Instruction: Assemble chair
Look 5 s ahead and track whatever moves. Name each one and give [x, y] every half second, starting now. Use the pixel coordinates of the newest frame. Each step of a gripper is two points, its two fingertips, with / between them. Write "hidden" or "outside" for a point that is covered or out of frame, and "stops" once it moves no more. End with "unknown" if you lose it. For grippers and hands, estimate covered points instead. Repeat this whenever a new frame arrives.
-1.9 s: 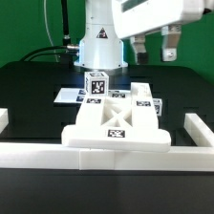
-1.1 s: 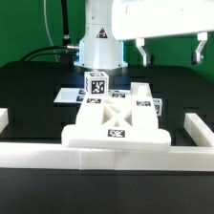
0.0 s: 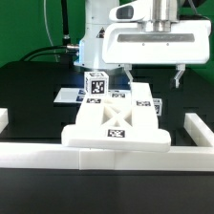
white tagged cube nut: [154, 107] [154, 107] [154, 107] [154, 107] [154, 107] [153, 107] [156, 88] [159, 72] [159, 63] [159, 54] [152, 60]
gripper: [138, 86]/[171, 87] [139, 88]/[172, 88] [141, 97]/[172, 98] [139, 101]/[170, 102] [138, 106]/[167, 107] [147, 106]/[159, 107] [149, 89]/[163, 89] [151, 76]/[166, 76] [148, 62]/[164, 61] [149, 54]/[166, 53] [141, 60]/[158, 59]

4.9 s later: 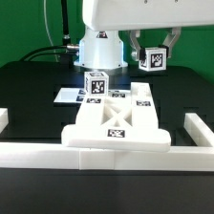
white tagged cube nut: [153, 59] [148, 65] [145, 72] [143, 77] [142, 78] [143, 79] [143, 81] [143, 82] stops
gripper: [142, 59]/[159, 58] [139, 62]/[156, 61] [138, 75]/[154, 73] [131, 77]/[148, 75] [134, 76]/[152, 76] [132, 78]/[150, 78] [132, 81]/[150, 81] [132, 81]/[150, 81] [132, 81]/[150, 81] [135, 80]/[153, 83] [140, 80]/[155, 84]

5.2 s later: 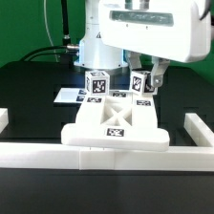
white chair assembly: [116, 118] [111, 118] [111, 118] [111, 118] [111, 118] [111, 118] [111, 118] [111, 118] [111, 118] [111, 119] [110, 121]
gripper: [140, 81]/[152, 84] [145, 82]/[150, 84] [145, 81]/[155, 87] [137, 82]/[164, 88] [127, 84]/[168, 88] [124, 84]/[168, 85] [128, 82]/[167, 80] [131, 83]/[160, 79] [141, 85]/[156, 79] [147, 85]/[149, 79] [143, 83]/[144, 80]

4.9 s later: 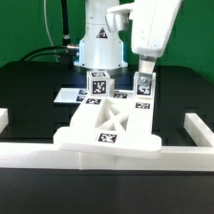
white tagged cube nut: [144, 86] [143, 86] [145, 86] [146, 86] [147, 86] [148, 86] [151, 86] [154, 87] stops
white tagged cube nut: [98, 84] [97, 84] [100, 82] [100, 82] [104, 82] [106, 82] [108, 82] [110, 82] stops
white chair assembly: [110, 121] [109, 121] [107, 119] [107, 119] [108, 118] [110, 117] [112, 117] [114, 117] stops
gripper: [144, 83]/[145, 80] [142, 83]/[145, 81] [140, 82]/[152, 82] [137, 81]/[154, 83] [139, 81]/[158, 83] [141, 81]/[158, 83] [147, 81]/[159, 84] [152, 81]/[156, 84] [153, 80]/[158, 86] [149, 76]/[175, 82] [142, 77]/[182, 80]

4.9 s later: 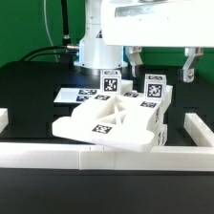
white tagged cube nut: [155, 87] [155, 87] [155, 87] [155, 87] [155, 87] [155, 87] [154, 87] [159, 87] [165, 87] stops
white tagged cube nut: [111, 82] [111, 82] [111, 82] [111, 82] [111, 82] [111, 82] [110, 82] [122, 80] [136, 78] [139, 77] [140, 77]
white chair assembly: [115, 117] [115, 117] [115, 117] [115, 117] [115, 117] [115, 117] [115, 118] [124, 116] [134, 113] [137, 113] [137, 113]
gripper: [143, 77]/[181, 80] [141, 77]/[187, 77] [137, 79]/[182, 77] [144, 81]/[178, 77] [150, 83]/[169, 77] [149, 85]/[157, 78] [150, 83]/[154, 80] [149, 82]/[161, 81] [155, 80]/[173, 82] [156, 80]/[176, 82] [159, 80]/[176, 83]

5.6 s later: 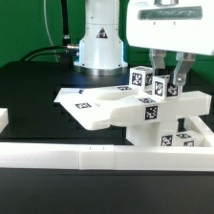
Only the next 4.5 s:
gripper: [162, 81]/[175, 84] [170, 83]/[172, 85] [173, 83]/[170, 85] [166, 80]/[177, 86] [158, 79]/[187, 85] [153, 81]/[197, 83] [152, 81]/[197, 82] [152, 82]/[190, 80] [151, 83]/[178, 80] [155, 84]/[170, 80]

